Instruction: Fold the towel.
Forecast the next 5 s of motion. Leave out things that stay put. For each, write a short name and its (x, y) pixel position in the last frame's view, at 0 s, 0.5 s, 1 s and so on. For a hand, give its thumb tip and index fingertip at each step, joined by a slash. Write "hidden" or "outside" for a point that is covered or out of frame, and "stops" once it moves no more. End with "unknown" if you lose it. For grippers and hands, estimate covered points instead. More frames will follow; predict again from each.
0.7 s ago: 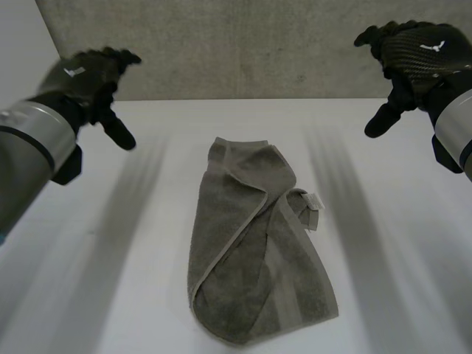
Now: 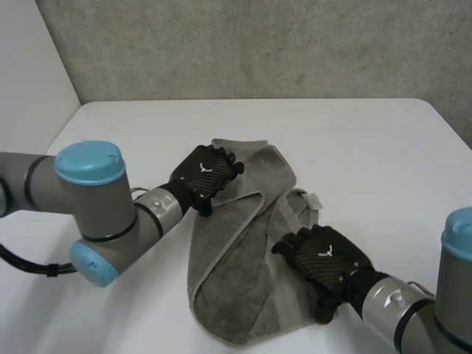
gray towel: (255, 245) (252, 239) (247, 233) (238, 228) (230, 222) (228, 179) (230, 112) (239, 201) (238, 201) (236, 194) (232, 198)
left hand: (206, 212)/(241, 169) (201, 179)/(219, 155) (187, 167)/(195, 154) (161, 187)/(169, 173) (134, 207)/(143, 192) (123, 183)/(131, 168) (120, 131)/(128, 115) (143, 225)/(152, 203) (147, 231)/(159, 198) (117, 230)/(126, 209) (98, 229)/(107, 212)
right hand: (322, 319)/(274, 250) (322, 322)/(277, 253) (323, 312)/(283, 251) (323, 281)/(295, 239) (322, 251)/(307, 227) (331, 196)/(319, 180) (344, 125)/(333, 108) (358, 224)/(346, 209) (360, 232)/(348, 216) (360, 231)/(348, 215) (383, 221)/(370, 204)

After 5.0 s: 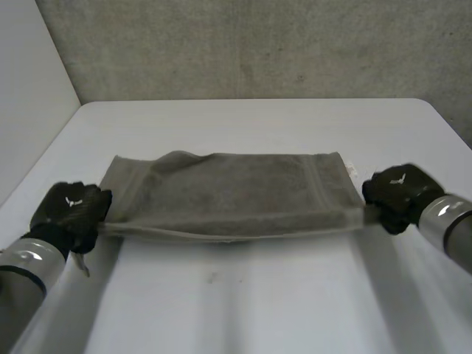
gray towel: (232, 198) (234, 210) (242, 116) (247, 175) (248, 198) (250, 198) (255, 205) (264, 211) (254, 136) (253, 154) (261, 199)
left hand: (98, 229)/(107, 212) (110, 238)/(119, 222) (105, 80)/(113, 65) (131, 187)/(141, 170) (128, 228)/(137, 212) (114, 230)/(122, 213) (96, 226)/(104, 210) (90, 197)/(100, 181) (96, 133)/(105, 118) (94, 187)/(104, 171) (112, 212)/(122, 196)
right hand: (383, 221)/(370, 204) (378, 235)/(364, 217) (404, 69)/(393, 56) (379, 183)/(367, 169) (378, 225)/(366, 209) (387, 223)/(374, 207) (401, 218)/(387, 201) (414, 186)/(398, 170) (403, 134)/(389, 120) (411, 185)/(396, 169) (415, 212)/(400, 196)

